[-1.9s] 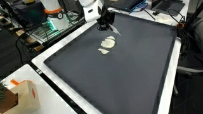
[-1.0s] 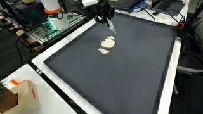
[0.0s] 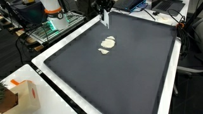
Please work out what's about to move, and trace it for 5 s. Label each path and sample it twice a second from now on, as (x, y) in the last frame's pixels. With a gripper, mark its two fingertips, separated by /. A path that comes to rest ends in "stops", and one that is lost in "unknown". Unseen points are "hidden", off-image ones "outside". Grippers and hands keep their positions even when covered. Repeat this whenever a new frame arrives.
white dough scraper: (105, 19) (103, 24) (103, 27) (103, 31) (102, 34) (103, 35) (105, 35) (108, 34) (111, 31) (111, 26) (111, 20)
gripper: (103, 20)/(103, 20) (101, 24)/(101, 24) (101, 29)/(101, 30) (101, 33)/(101, 33) (101, 36)/(101, 36) (102, 36)/(102, 36) (103, 36)/(103, 36) (107, 36)/(107, 36) (109, 33)/(110, 33) (110, 29)/(110, 28) (109, 24)/(110, 23)

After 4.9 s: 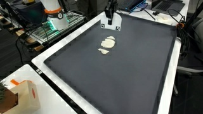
white dough scraper: (111, 21) (111, 17) (111, 16) (111, 16) (110, 19) (109, 27) (107, 34) (108, 37) (110, 37) (112, 37) (110, 38)
large white dough piece: (108, 43) (108, 43) (108, 43) (108, 43) (108, 43) (108, 43) (108, 43) (109, 44) (110, 44) stops
gripper: (110, 25)/(110, 25) (110, 21)/(110, 21) (111, 18)/(111, 18) (111, 17)/(111, 17) (109, 27)/(109, 26) (109, 36)/(109, 35) (107, 38)/(106, 38) (107, 39)/(107, 38) (112, 39)/(112, 39) stops

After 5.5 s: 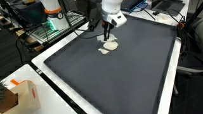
white dough scraper: (106, 38) (105, 38) (106, 38) (109, 38) (112, 38) (113, 38) (114, 38) (114, 38) (114, 37) (113, 36) (111, 34)
gripper: (105, 41)/(105, 40) (104, 41)/(104, 41) (106, 41)/(106, 41) (108, 41)/(108, 41) (111, 41)/(111, 40) (113, 41)/(113, 40) (113, 41)/(113, 40) (112, 41)/(112, 40) (112, 40)/(112, 39) (112, 39)/(112, 38) (111, 36)/(111, 36)

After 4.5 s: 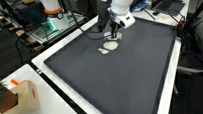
white dough scraper: (113, 36) (111, 34) (111, 27) (111, 20) (112, 15) (113, 14) (116, 13) (116, 14) (115, 17) (114, 20) (113, 24)
gripper: (112, 38)/(112, 38) (110, 36)/(110, 36) (110, 30)/(110, 30) (111, 24)/(111, 23) (111, 19)/(112, 19) (112, 18)/(112, 18) (116, 16)/(116, 16) (116, 17)/(116, 16) (112, 19)/(112, 18) (110, 23)/(110, 22) (109, 26)/(109, 25)

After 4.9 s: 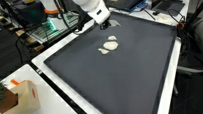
white dough scraper: (113, 23) (112, 25) (111, 25) (109, 23) (106, 20) (101, 18) (98, 18) (101, 26) (105, 30) (107, 33) (109, 35)
gripper: (109, 26)/(109, 25) (109, 27)/(109, 27) (108, 27)/(108, 26) (106, 25)/(107, 25) (103, 22)/(103, 22) (99, 20)/(99, 20) (96, 20)/(97, 20) (99, 28)/(100, 28) (103, 32)/(104, 33) (106, 35)/(107, 35) (108, 38)/(109, 38)

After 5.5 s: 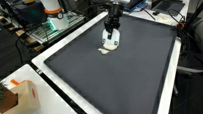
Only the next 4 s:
white dough scraper: (111, 37) (111, 37) (112, 37) (113, 36) (114, 33) (114, 28) (113, 22) (110, 15) (107, 10)
gripper: (110, 39)/(110, 39) (109, 40)/(110, 40) (110, 40)/(110, 40) (112, 39)/(112, 39) (113, 35)/(113, 35) (114, 31)/(114, 31) (113, 25)/(113, 25) (108, 18)/(108, 18) (106, 12)/(106, 12)

